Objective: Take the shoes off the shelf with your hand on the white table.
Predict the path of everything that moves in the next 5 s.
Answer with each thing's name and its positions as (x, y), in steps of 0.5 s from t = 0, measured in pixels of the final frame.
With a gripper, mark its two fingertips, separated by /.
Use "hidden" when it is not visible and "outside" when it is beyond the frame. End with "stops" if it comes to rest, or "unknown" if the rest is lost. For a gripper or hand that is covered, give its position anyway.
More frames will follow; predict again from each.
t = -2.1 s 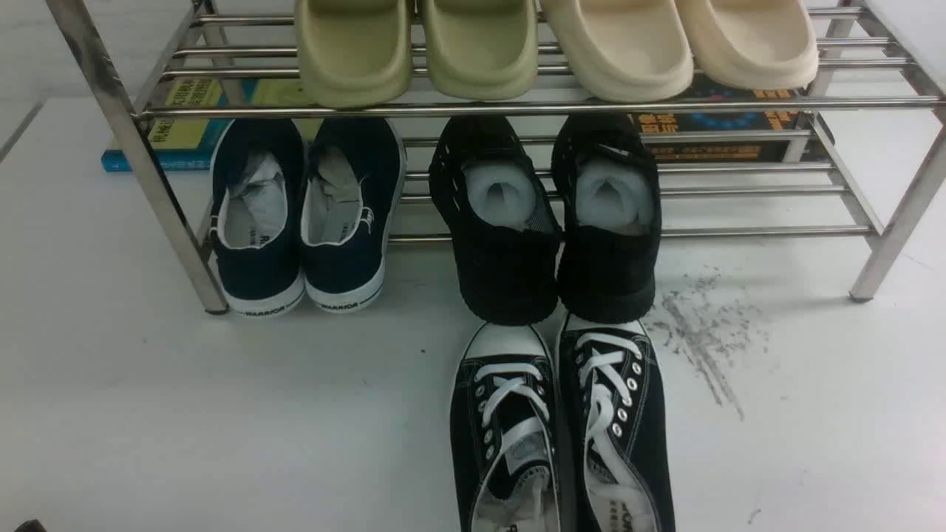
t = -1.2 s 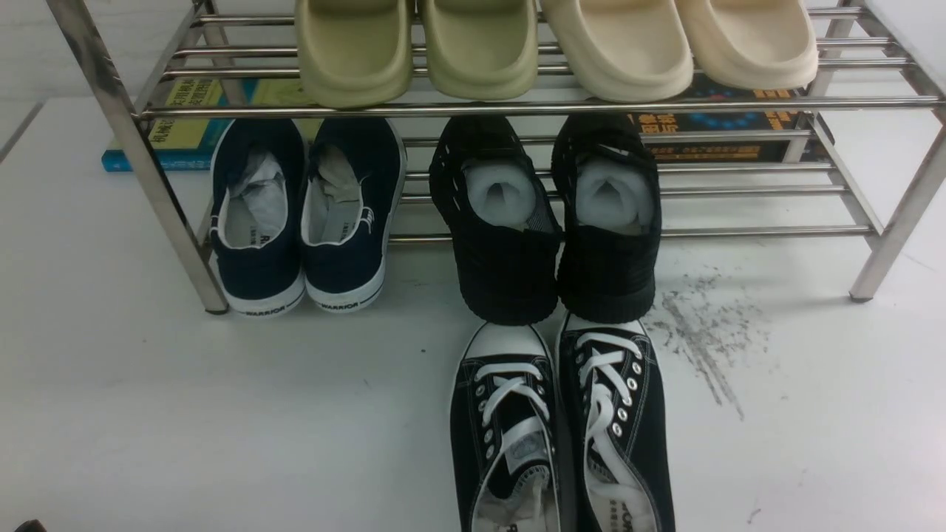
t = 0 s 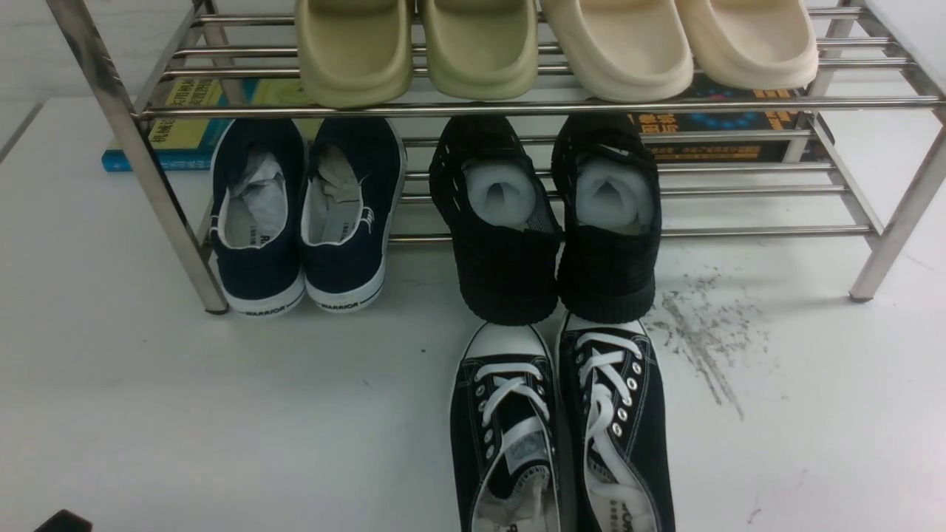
navy slip-on shoe: (259, 216) (259, 216) (259, 216) (259, 216) (259, 216) (259, 216) (259, 216) (259, 216) (236, 228) (176, 282) (213, 342)
robot's left gripper: outside/(62, 527) outside/(69, 515) outside (107, 302)/(144, 285) (209, 229)/(264, 218) (177, 218)/(230, 206) (200, 244)/(248, 233) (208, 236)/(234, 229) (189, 221)/(194, 220) (114, 261)/(121, 260) (106, 490)/(113, 488)

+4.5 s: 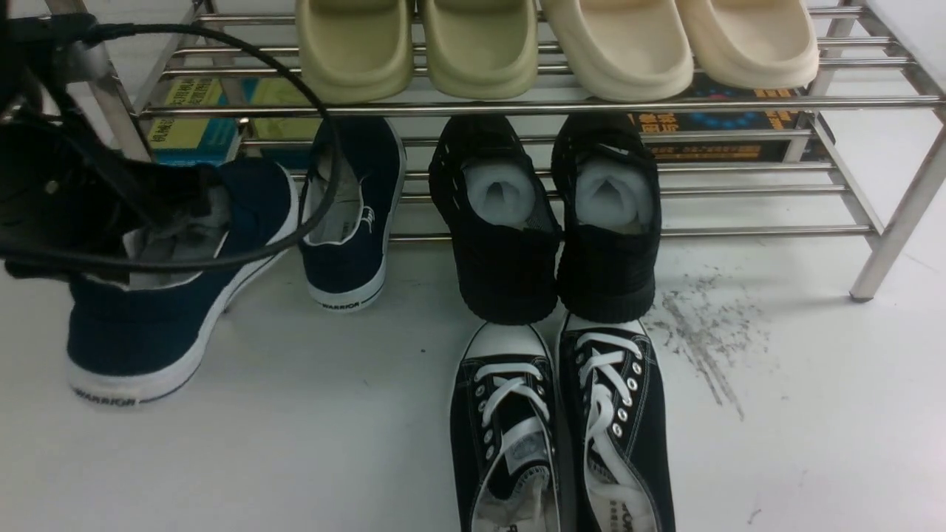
navy slip-on shoe: (176, 282) (213, 342) (251, 402) (265, 426) (272, 428) stops
robot's left gripper: (114, 261)/(121, 260) (106, 490)/(113, 488) (196, 481)/(202, 479) (213, 487)/(219, 486) (259, 504)/(265, 504) outside outside (150, 470)/(225, 463) (195, 300)/(263, 283) (248, 245)/(310, 223) (269, 228)/(327, 212)

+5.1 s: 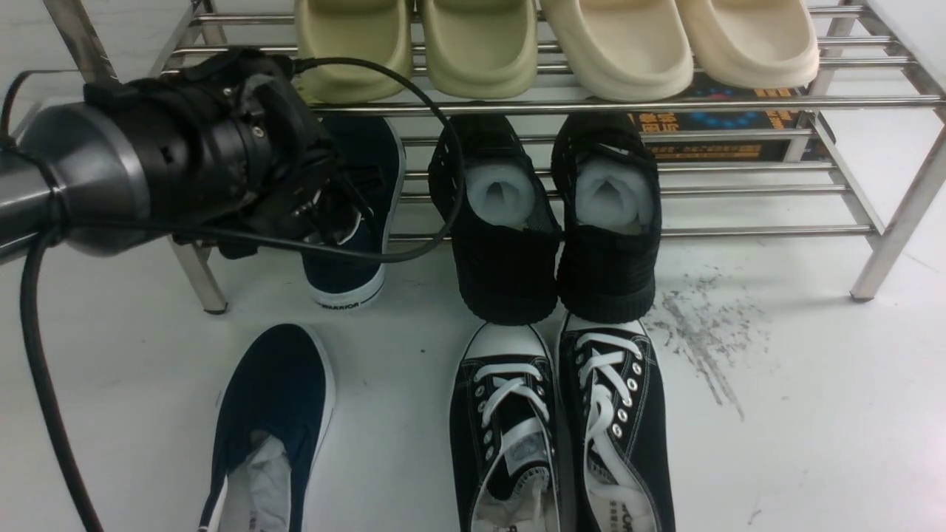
navy slip-on shoe: (350, 208) (348, 211) (346, 213) (345, 254) (357, 374) (366, 400) (374, 411) (383, 424) stops
robot's left gripper: (266, 228)/(323, 212) (284, 255)/(337, 241) (311, 239)/(319, 236) (301, 250)/(305, 249) (301, 368)/(306, 367) (319, 392)/(323, 390) (333, 430)/(337, 429) (345, 467)/(355, 465) (314, 486)/(367, 481) (277, 369)/(292, 371) (238, 488)/(238, 488)

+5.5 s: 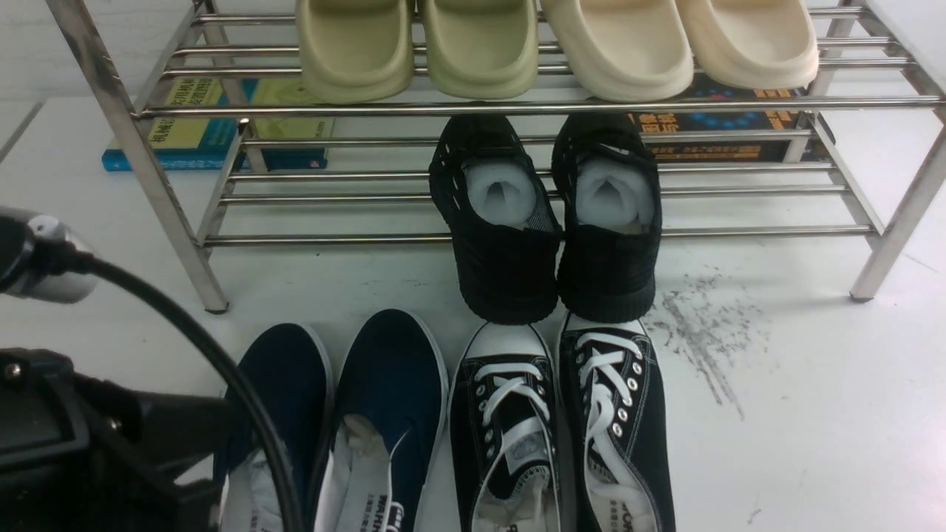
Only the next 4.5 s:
robot's left gripper: (224, 417)/(226, 418) (308, 484)/(311, 485) outside outside outside outside outside stops

